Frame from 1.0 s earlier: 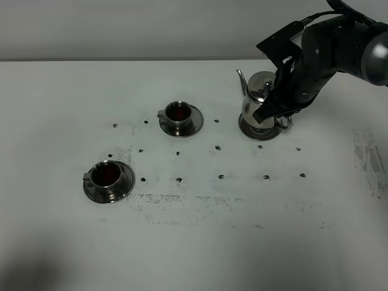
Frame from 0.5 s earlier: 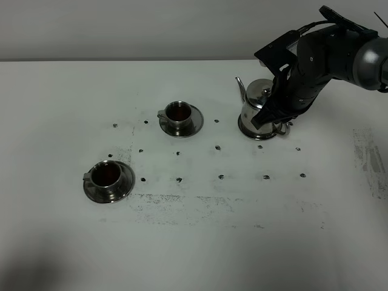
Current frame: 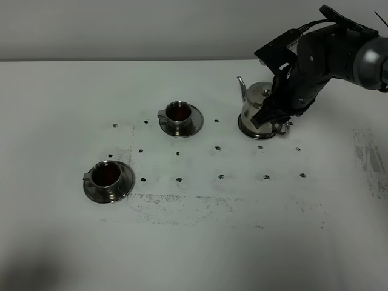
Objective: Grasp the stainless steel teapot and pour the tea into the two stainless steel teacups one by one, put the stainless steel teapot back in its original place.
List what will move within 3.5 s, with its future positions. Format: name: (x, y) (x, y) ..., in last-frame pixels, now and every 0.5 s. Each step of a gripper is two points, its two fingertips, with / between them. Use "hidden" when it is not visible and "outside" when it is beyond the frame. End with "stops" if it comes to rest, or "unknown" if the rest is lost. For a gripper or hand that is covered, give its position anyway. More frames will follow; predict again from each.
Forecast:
black robot gripper: (272, 126)/(287, 121) (275, 111)/(294, 108) (319, 137)/(343, 135) outside outside outside outside outside

